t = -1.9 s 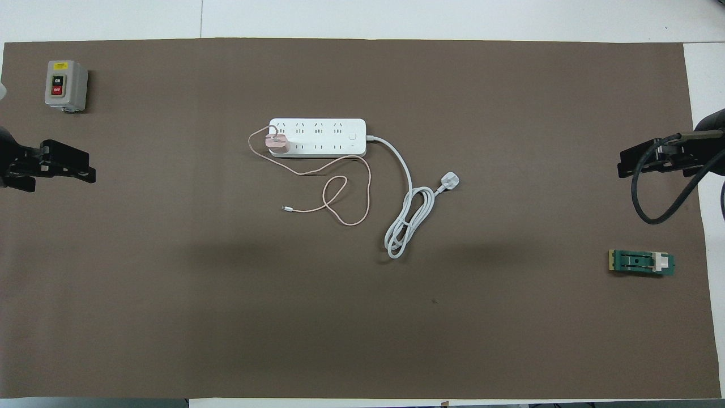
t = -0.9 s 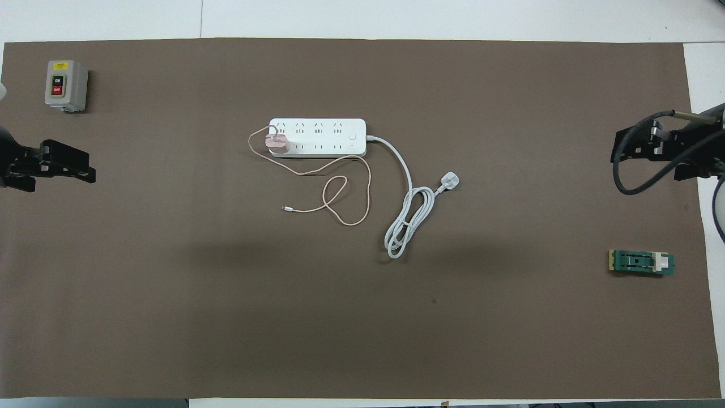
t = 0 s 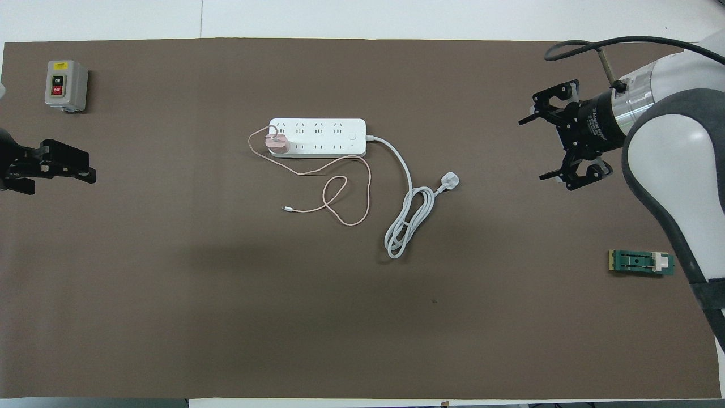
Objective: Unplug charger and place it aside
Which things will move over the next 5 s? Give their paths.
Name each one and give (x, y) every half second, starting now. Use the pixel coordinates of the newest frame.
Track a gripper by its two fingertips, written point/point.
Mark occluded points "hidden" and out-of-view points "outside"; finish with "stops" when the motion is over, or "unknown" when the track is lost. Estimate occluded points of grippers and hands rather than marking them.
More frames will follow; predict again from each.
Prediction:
robot's left gripper: (89, 176)/(32, 188) (99, 159)/(49, 192) (170, 114)/(163, 164) (222, 117)/(228, 160) (258, 118)/(263, 157) (269, 119)/(273, 158) (274, 131)/(277, 158) (276, 138)/(277, 151) stops
robot's right gripper: (541, 174)/(522, 124) (455, 154)/(451, 104) (400, 159)/(394, 116) (375, 150)/(371, 110) (359, 153)/(357, 114) (349, 152)/(348, 113) (342, 154)/(341, 116) stops

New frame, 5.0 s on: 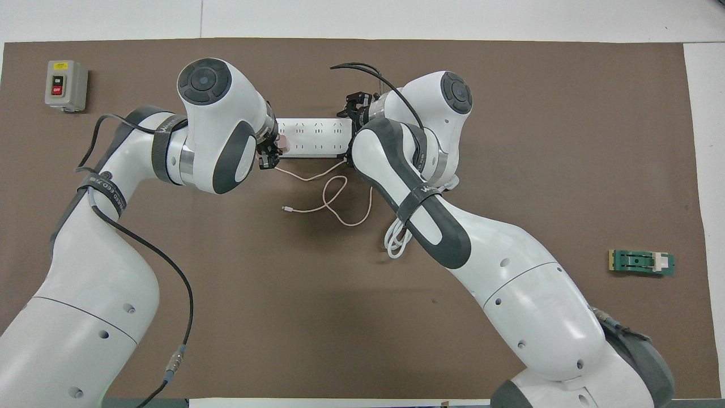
pink charger with cable: (276, 143) (276, 143) (276, 143) (276, 143) (276, 143) (277, 142) (266, 135) (237, 133) (139, 162) (83, 191) (126, 210)
robot's left gripper: (276, 138)/(277, 151) (276, 138)/(277, 151) (276, 138)/(277, 151) (276, 138)/(277, 151) (275, 138)/(277, 151) (275, 138)/(276, 151) (273, 135)/(274, 148) (234, 126)/(235, 140) (143, 154)/(140, 169) (78, 189)/(70, 203) (105, 192)/(89, 217)

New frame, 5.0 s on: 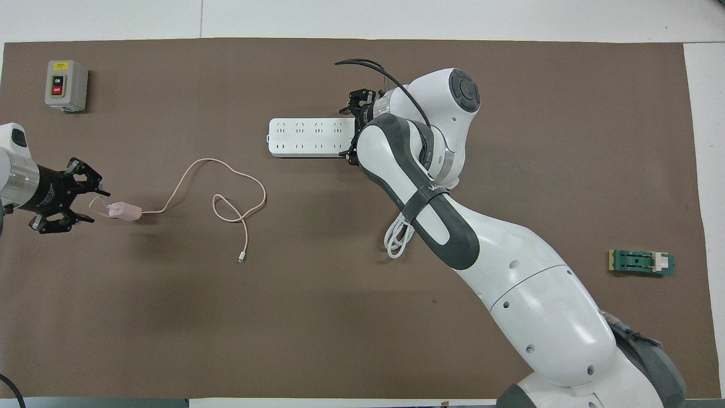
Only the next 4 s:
pink charger with cable: (125, 211) (135, 197) (139, 190) stops
robot's left gripper: (104, 194)/(90, 217) (117, 172)/(85, 206) (91, 160)/(52, 191) (87, 184)/(37, 203) (80, 195)/(24, 207) (88, 204)/(33, 212) (92, 197)/(38, 204) (102, 193)/(47, 198) (102, 192)/(47, 197)
robot's right gripper: (342, 152)/(343, 113) (361, 129)/(362, 87) (397, 129)/(391, 83) (461, 137)/(440, 87) (568, 149)/(525, 111) (666, 160)/(606, 147) (683, 192)/(621, 184) (692, 186)/(631, 177) (704, 181)/(641, 174)

